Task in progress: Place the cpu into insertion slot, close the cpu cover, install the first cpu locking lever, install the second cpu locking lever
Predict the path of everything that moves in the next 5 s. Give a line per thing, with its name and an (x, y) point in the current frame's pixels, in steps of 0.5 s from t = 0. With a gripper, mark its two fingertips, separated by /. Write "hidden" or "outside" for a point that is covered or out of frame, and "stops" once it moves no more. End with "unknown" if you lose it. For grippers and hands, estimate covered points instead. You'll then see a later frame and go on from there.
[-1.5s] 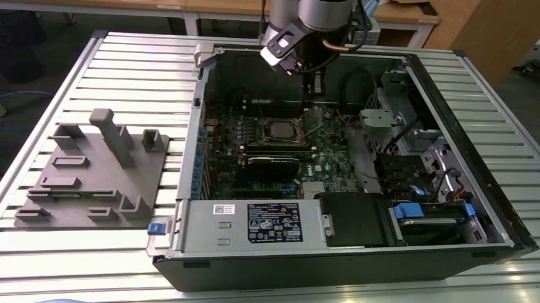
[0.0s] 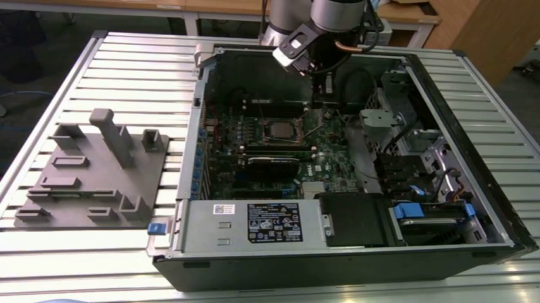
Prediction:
gripper: (315, 109)/(315, 108) (318, 109)/(318, 109) (321, 109)/(321, 109) (324, 109)/(324, 109) (327, 109)/(327, 109) (330, 109)/(330, 109) (330, 110)/(330, 109) (329, 111)/(329, 110) (330, 112)/(330, 112) stops

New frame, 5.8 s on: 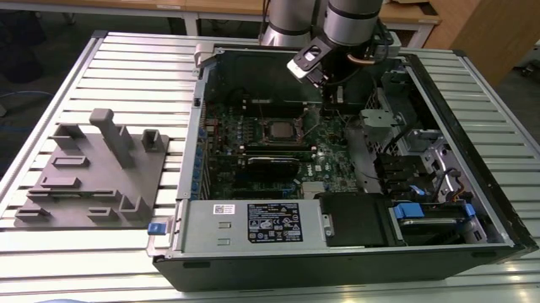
metal cpu locking lever: (311, 130) (309, 129) (306, 128) (303, 128) (300, 127) stops
gripper: (326, 116)/(326, 116) (319, 116)/(319, 116) (308, 117)/(308, 117) (300, 117)/(300, 117) (300, 117)/(300, 117) (299, 117)/(299, 117) (297, 117)/(297, 117) (296, 118)/(296, 118) stops

